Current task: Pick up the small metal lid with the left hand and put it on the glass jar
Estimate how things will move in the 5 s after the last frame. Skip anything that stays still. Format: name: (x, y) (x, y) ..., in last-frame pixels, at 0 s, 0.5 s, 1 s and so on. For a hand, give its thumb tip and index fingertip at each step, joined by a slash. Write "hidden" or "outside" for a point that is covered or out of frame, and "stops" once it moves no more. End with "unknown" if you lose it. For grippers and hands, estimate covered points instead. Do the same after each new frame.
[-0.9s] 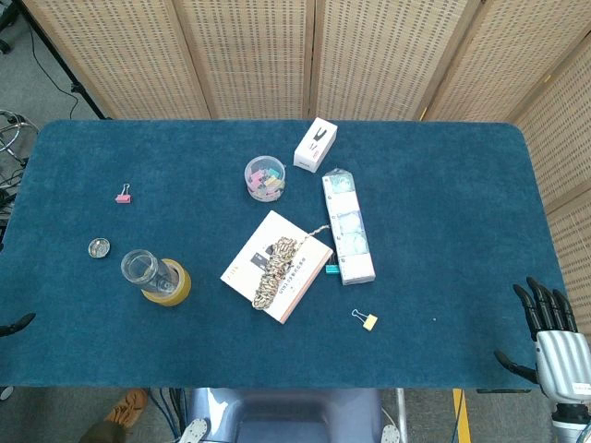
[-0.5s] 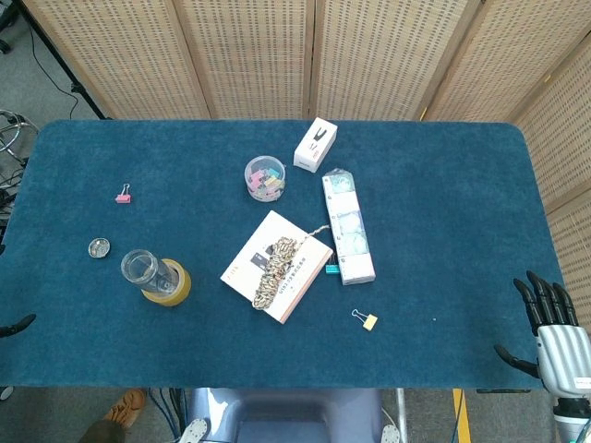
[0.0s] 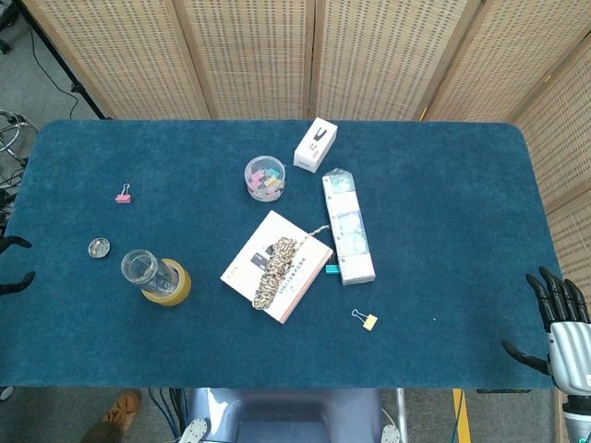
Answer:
small round metal lid: (99, 247) (99, 247) (99, 247) (99, 247) (99, 248) (93, 235) (95, 226) (124, 238) (133, 251) (137, 263) (138, 265)
left robot hand: (34, 272)/(31, 246) (73, 245)/(75, 230) (94, 249)/(97, 238) (96, 250)/(99, 242) (94, 247)/(97, 243) (87, 233)/(92, 230) (89, 222)/(94, 219) (118, 234)/(124, 230) (127, 247)/(134, 243) (132, 257)/(138, 254) (133, 259)/(139, 256)

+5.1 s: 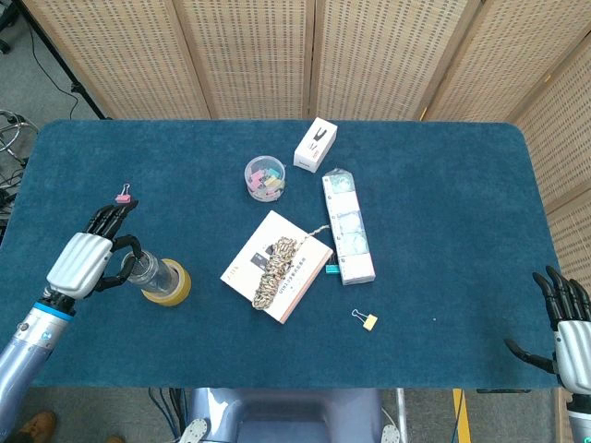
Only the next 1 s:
left robot hand: (133, 259)/(139, 256) (130, 260)/(147, 232) (93, 281)/(88, 222)

